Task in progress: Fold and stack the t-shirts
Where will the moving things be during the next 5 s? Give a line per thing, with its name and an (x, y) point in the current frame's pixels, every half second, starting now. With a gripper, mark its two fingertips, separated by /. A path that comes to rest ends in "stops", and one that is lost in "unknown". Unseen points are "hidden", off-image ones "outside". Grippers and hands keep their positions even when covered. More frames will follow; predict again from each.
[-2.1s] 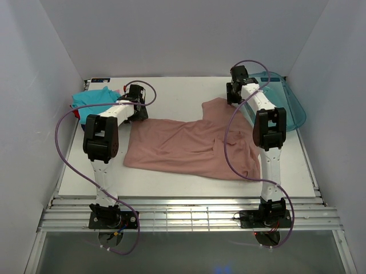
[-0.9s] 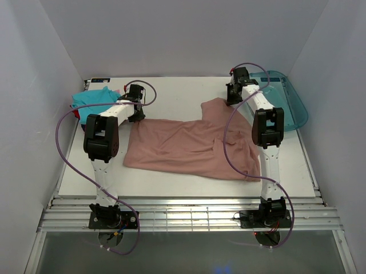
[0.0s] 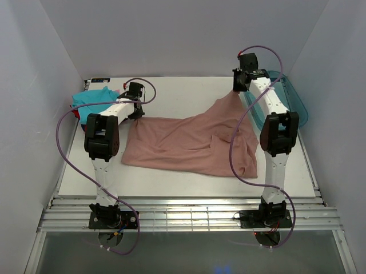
dusty pink t-shirt: (198, 142) (196, 142) (193, 145) (192, 149) stops
robot's left gripper: (135, 117)/(136, 117) (131, 112)/(133, 111) (131, 123)/(132, 123) (127, 127)/(128, 127) (120, 135)/(131, 132) (126, 124)/(137, 122) (130, 131)/(141, 129) (130, 131)/(140, 129) (130, 132)/(140, 130) (129, 131)/(142, 129) (129, 129)/(141, 126)
robot's right gripper: (237, 89)/(237, 89) (242, 102)/(242, 102) (242, 114)/(242, 114) (249, 137)/(249, 137) (253, 148)/(259, 148) (239, 135)/(247, 134) (224, 134)/(231, 133) (229, 131)/(229, 131) (226, 144)/(227, 144) (226, 136)/(232, 135) (225, 135)/(231, 135)

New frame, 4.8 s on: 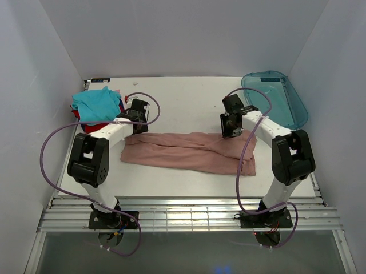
robot's left gripper: (129, 132)/(141, 129) (129, 129)/(141, 127) (129, 130)/(141, 128) (129, 130)/(141, 128) (130, 131)/(142, 129) (130, 131)/(142, 129) (135, 131)/(147, 128) (136, 131)/(149, 128) (136, 131)/(149, 128) (137, 129)/(149, 127) (134, 126)/(146, 124)
robot's right gripper: (225, 136)/(231, 136) (225, 135)/(231, 134) (225, 135)/(230, 134) (228, 135)/(228, 135) (220, 160)/(220, 160) (217, 166)/(223, 164) (228, 149)/(235, 149) (233, 147)/(240, 146) (238, 148)/(239, 148) (239, 167)/(240, 167) (228, 159)/(235, 158)

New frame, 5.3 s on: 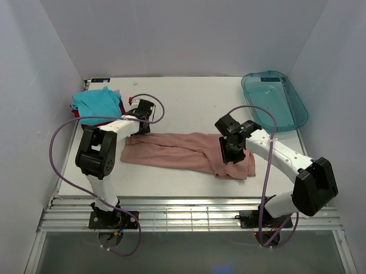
robot's left gripper: (131, 133)/(142, 131) (129, 137)/(140, 134) (128, 139)/(138, 136) (133, 139)/(133, 139) (132, 143)/(133, 143) (130, 147)/(130, 147) (125, 148)/(135, 144) (133, 140)/(133, 140) (132, 148)/(132, 148) (128, 144)/(128, 144) (132, 149)/(132, 149)
robot's right gripper: (226, 162)/(233, 162) (225, 164)/(232, 163) (224, 165)/(231, 164) (224, 165)/(231, 164) (223, 166)/(230, 165) (223, 166)/(230, 165) (225, 156)/(231, 156) (233, 152)/(234, 152) (237, 157)/(238, 157) (238, 157)/(238, 157) (238, 147)/(239, 147)

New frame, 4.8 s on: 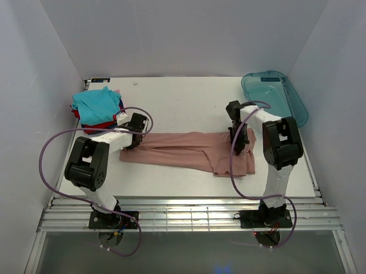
dusty pink t-shirt: (193, 151) (195, 143) (191, 140) (190, 139) (192, 142) (192, 142) (192, 142) (193, 142) (194, 139) (194, 134) (194, 134)
robot's left gripper: (130, 146)/(130, 146) (136, 157)/(136, 157) (145, 172)/(145, 172) (159, 190)/(160, 190) (186, 180)/(186, 180) (166, 186)/(166, 186) (169, 189)/(169, 189) (178, 187)/(178, 187) (187, 181)/(187, 181) (188, 177)/(188, 177) (191, 164)/(197, 164)
robot's right gripper: (238, 154)/(238, 154) (237, 132)/(237, 132) (227, 114)/(227, 114) (212, 104)/(213, 105) (218, 84)/(221, 85) (205, 120)/(205, 120) (212, 126)/(212, 126) (210, 116)/(210, 116) (205, 107)/(206, 107) (206, 98)/(206, 98) (212, 84)/(220, 84)

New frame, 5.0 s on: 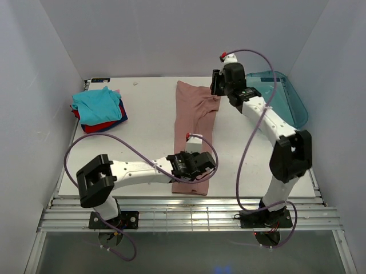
dusty pink t-shirt: (194, 134) (194, 134) (194, 134) (194, 134) (194, 134) (194, 134) (194, 134) (195, 127) (196, 121) (196, 117) (196, 115)
robot's left gripper: (192, 165)/(195, 166) (165, 176)/(183, 176) (173, 182)/(190, 182) (172, 185)/(189, 183) (169, 187)/(185, 186) (171, 187)/(185, 186) (180, 189)/(180, 189) (179, 163)/(179, 163) (184, 135)/(184, 135) (184, 117)/(184, 117) (171, 109)/(183, 107)
robot's right gripper: (212, 86)/(219, 86) (200, 162)/(210, 159) (201, 184)/(212, 183) (200, 190)/(210, 189) (200, 190)/(210, 189) (198, 189)/(208, 188) (203, 189)/(203, 189) (198, 167)/(198, 167) (205, 141)/(206, 141) (206, 119)/(206, 119) (207, 109)/(216, 108)

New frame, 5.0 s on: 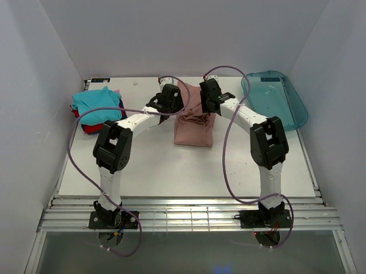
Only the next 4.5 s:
dusty pink t-shirt: (196, 115) (196, 115) (195, 115) (193, 123) (193, 131) (193, 132) (193, 132) (193, 132) (193, 132) (196, 144)
robot's left gripper: (170, 108)/(182, 105) (193, 123)/(193, 123) (193, 136)/(193, 136) (193, 147)/(193, 147) (193, 157)/(193, 157) (180, 139)/(196, 138) (164, 163)/(182, 162) (168, 163)/(185, 160) (176, 164)/(182, 163) (179, 176)/(179, 176)
robot's right gripper: (207, 107)/(216, 106) (202, 114)/(203, 114) (196, 125)/(197, 125) (194, 125)/(195, 125) (196, 118)/(196, 118) (203, 124)/(216, 122) (207, 158)/(220, 157) (207, 163)/(220, 163) (206, 161)/(211, 161) (208, 175)/(208, 175)

